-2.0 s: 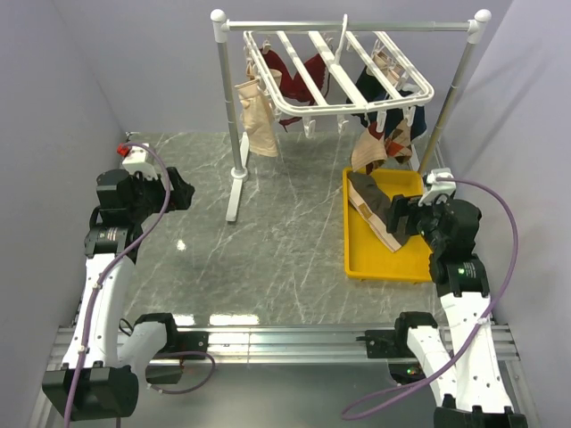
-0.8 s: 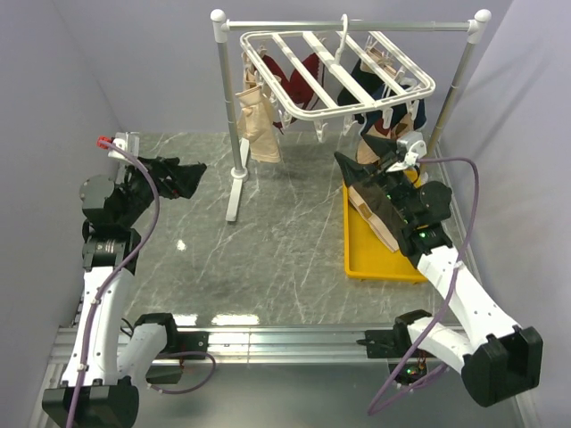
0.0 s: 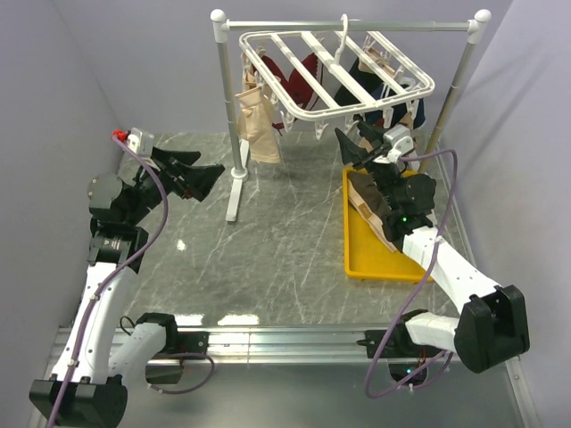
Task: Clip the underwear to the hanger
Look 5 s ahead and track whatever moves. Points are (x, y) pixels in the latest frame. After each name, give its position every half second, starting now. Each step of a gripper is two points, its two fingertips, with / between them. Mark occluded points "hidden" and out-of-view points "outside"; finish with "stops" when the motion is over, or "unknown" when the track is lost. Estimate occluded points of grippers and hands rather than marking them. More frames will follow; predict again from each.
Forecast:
white clip hanger: (335, 74) (335, 74) (337, 70) (334, 72) (339, 72) (345, 70) (348, 70) (352, 70) (351, 70) (350, 70) (358, 70)
robot's left gripper: (198, 153)/(222, 165) (203, 146)/(225, 161) (237, 126)/(255, 148) (315, 139)/(329, 161) (343, 130)/(365, 133) (334, 124)/(352, 122) (332, 126)/(355, 125) (333, 126)/(354, 124) (342, 120)/(351, 120) (337, 117)/(344, 116) (340, 119)/(346, 118)
robot's right gripper: (336, 127)/(353, 117) (338, 126)/(345, 122) (337, 114)/(341, 111) (338, 132)/(342, 130) (339, 135)/(343, 133) (338, 136)/(342, 134) (338, 134)/(342, 132) (336, 136)/(340, 134) (338, 133)/(342, 131) (333, 144)/(352, 133) (343, 149)/(358, 138)

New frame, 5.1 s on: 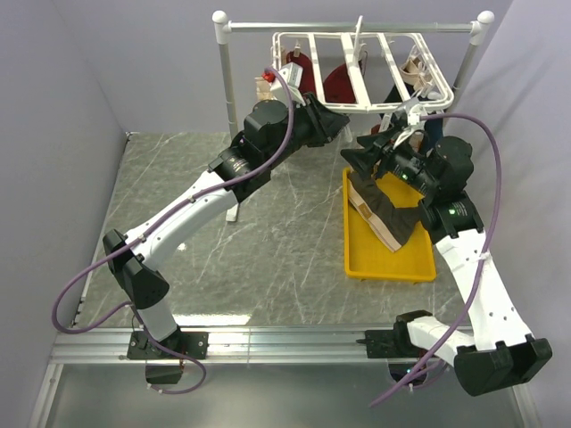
robot's right gripper: (342, 150)/(356, 138) (353, 175)/(371, 160) (393, 231)/(404, 219) (402, 248)/(409, 232) (405, 243)/(405, 229) (401, 249)/(399, 239) (396, 244)/(396, 244) (394, 236)/(394, 236) (386, 210)/(386, 210) (384, 232)/(385, 215) (379, 249)/(379, 224)

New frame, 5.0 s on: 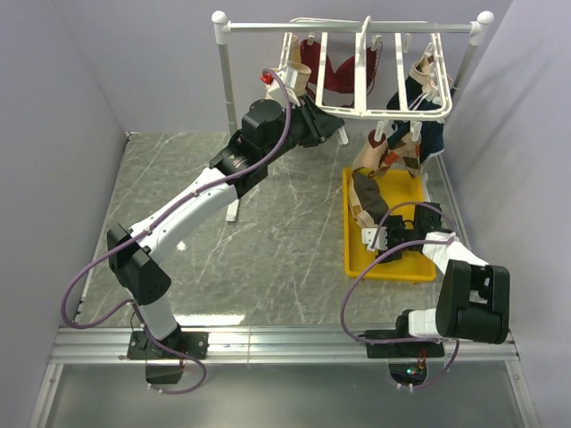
robot's right gripper: (378, 248)/(378, 224) (375, 234)/(377, 214) (381, 205)/(381, 205) (373, 225)/(373, 225) (375, 234)/(377, 221) (381, 237)/(383, 224) (383, 225)/(384, 222) (391, 221)/(391, 217) (389, 230)/(391, 222) (391, 226)/(393, 217) (389, 217)/(389, 217)

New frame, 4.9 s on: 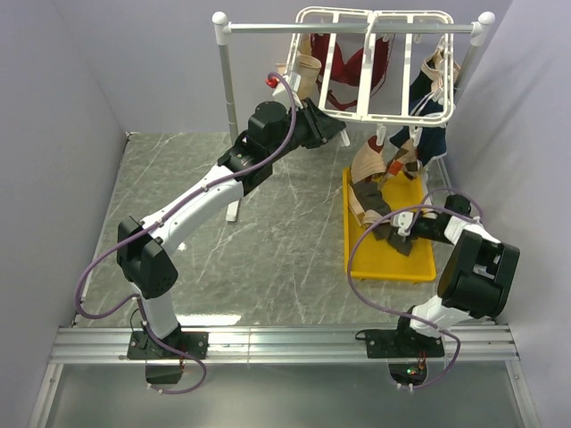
dark grey underwear with beige waistband: (377, 217) (379, 226) (381, 240) (386, 249) (390, 250) (380, 250) (372, 246) (363, 233) (361, 203) (341, 205) (347, 203)
white clip hanger: (369, 67) (373, 68) (378, 70) (382, 70) (381, 70) (380, 70) (381, 70) (383, 70) stops
robot's left gripper: (339, 126)/(344, 125) (344, 124)/(349, 123) (348, 123)/(352, 123) stops
robot's right gripper: (387, 219)/(387, 219) (396, 211)/(396, 211) (388, 208)/(388, 208) (429, 230)/(429, 230) (414, 263)/(414, 263) (397, 252)/(397, 252) (373, 235)/(373, 235) (364, 207)/(364, 207) (367, 182)/(367, 182) (361, 173)/(361, 173) (357, 160)/(357, 160)

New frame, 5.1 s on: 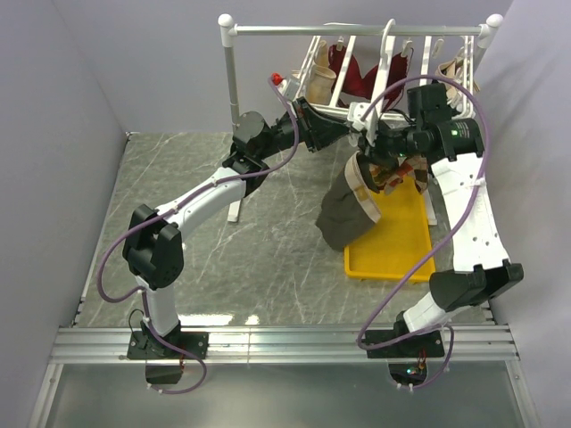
dark grey underwear with beige waistband: (350, 202) (339, 195) (343, 197) (343, 196) (342, 193) (342, 194) (342, 192) stops
white clip hanger: (386, 71) (385, 70) (383, 70) (381, 69) stops
robot's right gripper: (355, 158)/(355, 158) (354, 157)/(354, 157) (356, 157)/(356, 157) (358, 155)/(358, 155) (361, 154)/(361, 154) (360, 153)/(360, 153) (360, 152)/(360, 152) (360, 152)/(360, 152) (358, 147)/(358, 147) (358, 148)/(358, 148) (358, 152)/(358, 152)

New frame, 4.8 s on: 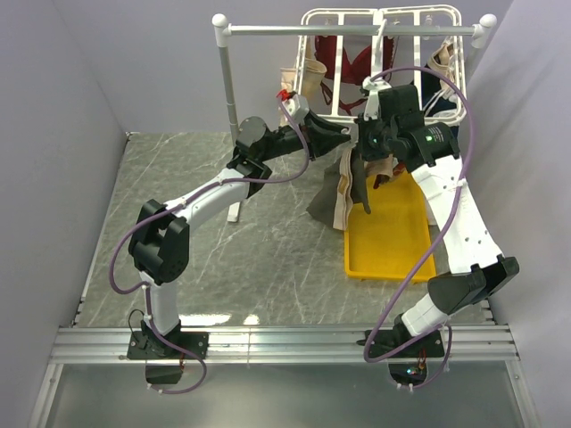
dark grey underwear with beige waistband: (340, 190) (340, 185) (342, 182) (345, 179) (345, 171) (346, 169) (348, 170) (352, 168) (356, 167) (360, 170) (360, 175)
white clip hanger: (378, 66) (380, 66) (382, 67) (384, 67) (373, 66) (365, 63) (364, 66) stops
robot's left gripper: (349, 133)/(351, 138) (351, 134)/(352, 139) (351, 134)/(353, 140) (351, 134)/(354, 144) (347, 144)/(352, 165) (314, 158)/(322, 183) (311, 179)/(321, 209) (317, 178)/(328, 204) (320, 183)/(324, 192) (320, 185)/(320, 185) (320, 174)/(320, 174)
robot's right gripper: (358, 151)/(358, 151) (355, 152)/(355, 152) (351, 152)/(351, 152) (356, 147)/(356, 147) (359, 144)/(359, 144) (360, 141)/(360, 141) (363, 135)/(363, 135) (367, 134)/(367, 134) (372, 135)/(372, 135) (373, 142)/(376, 141) (368, 144)/(384, 137)

